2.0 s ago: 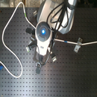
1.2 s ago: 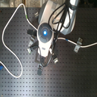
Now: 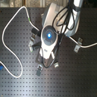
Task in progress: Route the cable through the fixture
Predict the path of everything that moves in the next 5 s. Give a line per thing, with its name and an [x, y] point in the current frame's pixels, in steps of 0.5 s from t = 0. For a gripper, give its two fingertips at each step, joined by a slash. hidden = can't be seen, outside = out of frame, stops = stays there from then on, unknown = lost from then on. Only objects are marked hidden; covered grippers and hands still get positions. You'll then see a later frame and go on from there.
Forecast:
robot's right gripper: [49, 43]/[50, 42] [49, 42]/[50, 41] [50, 41]/[50, 40] [50, 39]/[51, 39] [51, 37]/[52, 37] [54, 36]/[55, 36] [54, 35]/[54, 35] [51, 35]/[51, 35] [51, 35]/[52, 35] [52, 34]/[53, 34] [52, 35]/[53, 35]

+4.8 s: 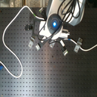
robot's right gripper: [52, 35]/[53, 35] [52, 35]/[52, 35] [52, 34]/[52, 35] [51, 34]/[52, 35] [51, 36]/[51, 36] [51, 34]/[51, 35] [51, 34]/[52, 34] [53, 35]/[54, 35] [53, 33]/[53, 33] [52, 32]/[53, 32] [52, 31]/[53, 31]

